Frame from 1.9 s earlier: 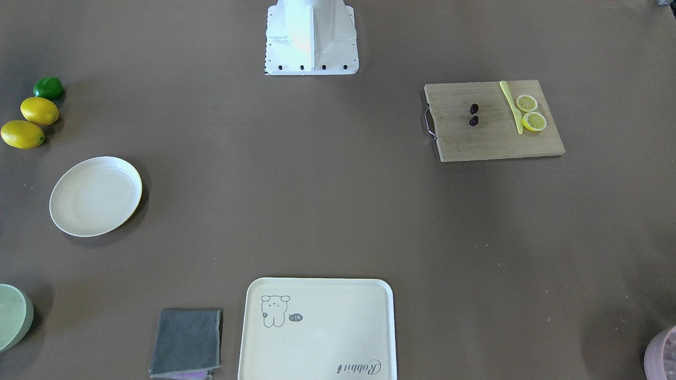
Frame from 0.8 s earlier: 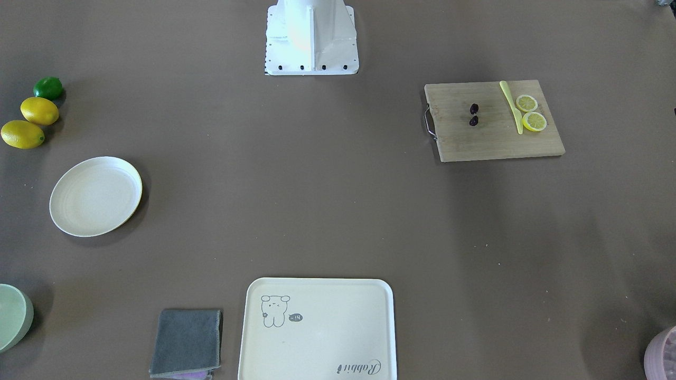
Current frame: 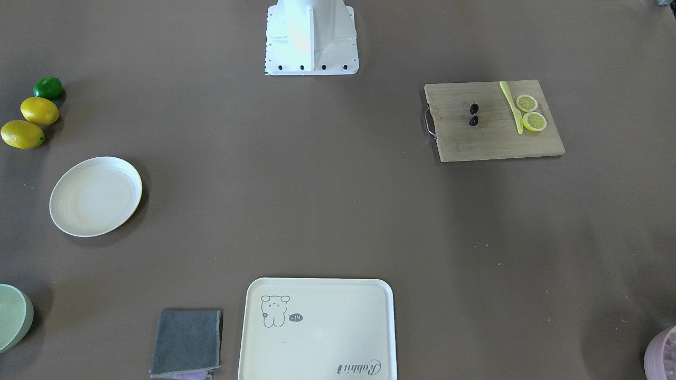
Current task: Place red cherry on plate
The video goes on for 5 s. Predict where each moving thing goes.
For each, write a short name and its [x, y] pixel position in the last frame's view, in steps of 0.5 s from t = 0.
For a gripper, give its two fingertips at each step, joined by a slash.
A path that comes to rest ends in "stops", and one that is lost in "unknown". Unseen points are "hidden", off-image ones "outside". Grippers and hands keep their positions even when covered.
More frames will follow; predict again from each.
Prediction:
round white plate: [96, 196] [96, 196] [96, 196] [96, 196] [96, 197] [97, 199] [97, 202] [102, 206] [151, 214] [228, 203] [274, 188]
robot's left gripper: outside outside outside outside/[671, 111] outside/[642, 112] [621, 132]/[588, 124] [608, 133]/[577, 125] [581, 128]/[551, 122] [524, 117]/[494, 116] [504, 116]/[476, 116] [494, 116]/[467, 115]
robot's right gripper: outside outside outside [2, 188]/outside [51, 209]/[17, 221] [67, 210]/[37, 220] [68, 210]/[45, 217] [62, 213]/[59, 214] [103, 218]/[101, 218] [192, 198]/[190, 198] [248, 180]/[246, 181]

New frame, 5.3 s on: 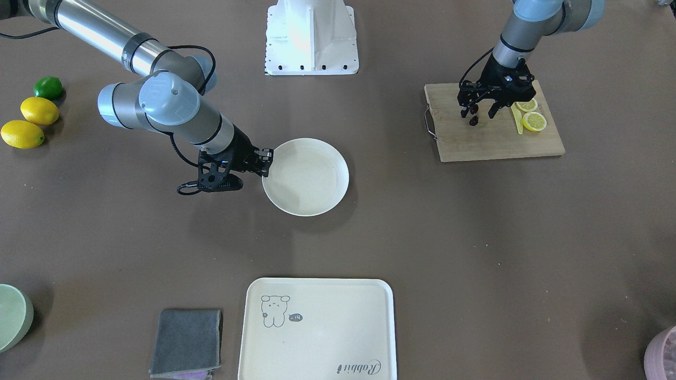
pair of dark red cherries: [474, 115] [474, 115] [474, 115] [439, 118] [395, 124] [351, 143] [319, 159] [319, 170] stops
robot's left gripper: [490, 117]/[464, 116] [485, 120]/[464, 120] [478, 122]/[470, 122] [460, 122]/[456, 122] [391, 128]/[387, 127] [335, 143]/[331, 143] [331, 160]/[315, 159] [375, 179]/[336, 177] [523, 210]/[477, 200] [648, 187]/[602, 176] [674, 165]/[630, 159]
robot's right gripper: [266, 174]/[264, 174] [276, 169]/[274, 169] [283, 170]/[267, 172] [260, 179]/[226, 182] [137, 191]/[105, 197] [32, 193]/[2, 203] outside outside outside outside outside

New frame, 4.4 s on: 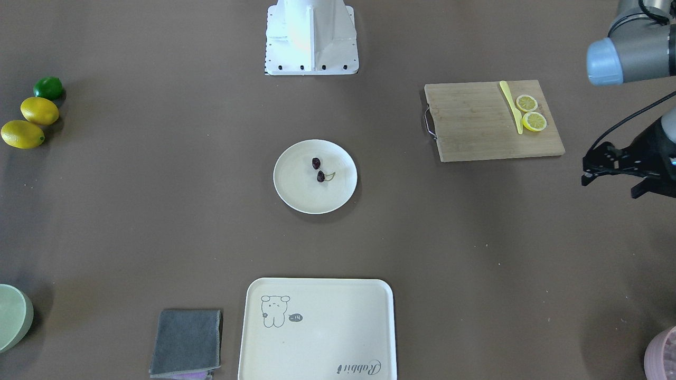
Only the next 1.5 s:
robot's left gripper: [629, 195]/[583, 183] [672, 168]/[628, 161] [675, 159]/[633, 154] outside/[654, 144]

